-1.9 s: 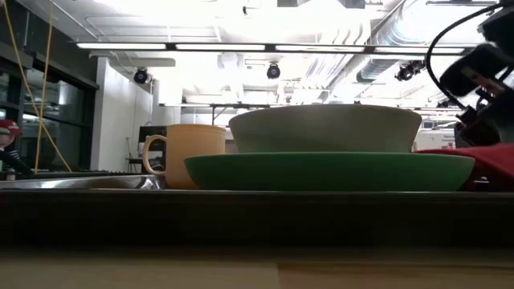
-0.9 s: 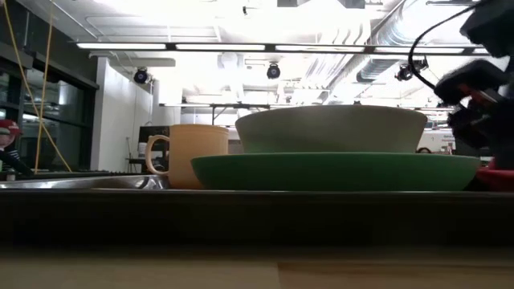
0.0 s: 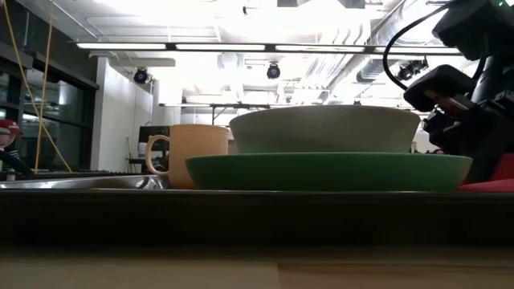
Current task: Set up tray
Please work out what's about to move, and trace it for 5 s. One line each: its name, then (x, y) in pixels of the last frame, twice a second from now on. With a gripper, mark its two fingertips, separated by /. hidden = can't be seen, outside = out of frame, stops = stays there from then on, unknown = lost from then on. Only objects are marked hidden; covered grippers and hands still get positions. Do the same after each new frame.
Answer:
green plate: (328, 173) (306, 173) (290, 173) (277, 173) stops
grey bowl: (324, 140) (306, 140) (292, 140) (283, 140) stops
red cloth napkin: (487, 176) (476, 166) (457, 154) (436, 147) (445, 151) (461, 159) (469, 166) (472, 173) (472, 177) (472, 180) (470, 182)
robot's right gripper: (473, 192)/(473, 192) (429, 170)/(429, 170) (395, 146)/(395, 146) (372, 131)/(372, 131) (387, 140)/(387, 140) (425, 171)/(425, 171) (435, 158)/(437, 159) (435, 167)/(459, 181) (472, 151)/outside (507, 136)/outside outside

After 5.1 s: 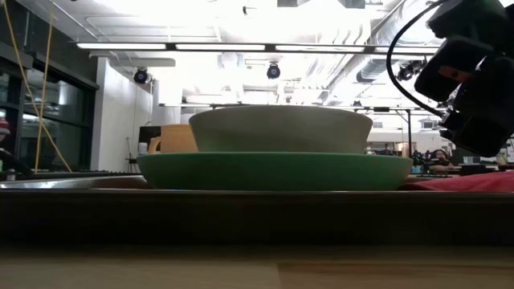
red cloth napkin: (469, 183) (469, 182) (469, 174) (469, 160) (469, 146) (468, 149) (447, 146) (467, 160) (469, 178) (466, 183) (464, 182)
robot's right gripper: outside outside outside (448, 125)/(448, 125) (453, 111)/(453, 111) (464, 117)/(464, 117) (420, 106)/(420, 106) (508, 129)/(508, 129) outside outside outside

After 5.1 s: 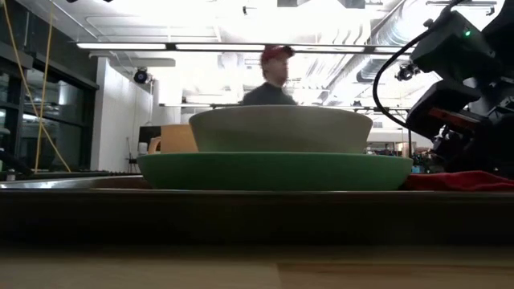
robot's right gripper: outside outside outside outside outside outside outside (456, 87)/(479, 114) (467, 87)/(486, 117) (456, 71)/(466, 103) outside

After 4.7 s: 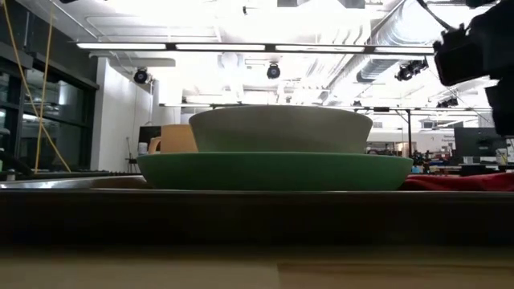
red cloth napkin: (463, 183) (463, 183) (463, 183) (463, 183) (463, 182) (463, 181) (463, 181) (464, 180) (465, 178) (466, 168) (463, 153)
robot's right gripper: (493, 66)/(501, 101) outside outside outside outside outside outside outside outside outside outside

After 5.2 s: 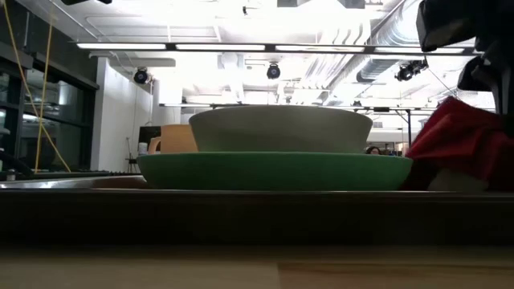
red cloth napkin: (461, 147) (464, 154) (467, 164) (468, 177) (466, 180) (463, 181) (458, 183) stops
robot's left gripper: (111, 4)/outside (109, 6)/outside (108, 6)/outside (108, 6)/outside (109, 7)/outside (109, 7)/outside (110, 7)/outside (111, 9)/outside (114, 13)/outside (112, 15)/outside (95, 46)/(112, 35)
robot's right gripper: (512, 142)/(512, 142) outside/(512, 142) outside outside outside/(491, 164) outside/(506, 206) (500, 177)/(480, 178) outside/(500, 158) (462, 76)/(467, 90) (429, 46)/(437, 63) (426, 48)/(434, 63)

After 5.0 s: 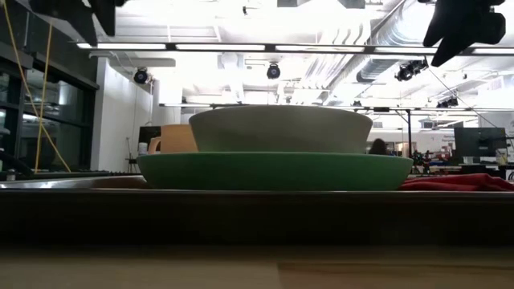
robot's left gripper: (95, 46)/(112, 35) (93, 74)/(113, 71) (83, 65)/(103, 61) (76, 85)/(97, 80) (60, 94)/(85, 88) (49, 128)/(83, 120) (57, 168)/(93, 163) (62, 196)/(96, 196) (47, 209)/(83, 211) (50, 210)/(60, 211) (35, 209)/(38, 209)
robot's right gripper: (426, 48)/(434, 63) (434, 41)/(437, 53) (449, 18)/(446, 34) (458, 51)/(451, 71) (464, 83)/(455, 102) (458, 73)/(450, 94) (457, 73)/(450, 94) (455, 74)/(448, 94) (464, 65)/(454, 88) (474, 64)/(462, 88) (478, 63)/(465, 88)

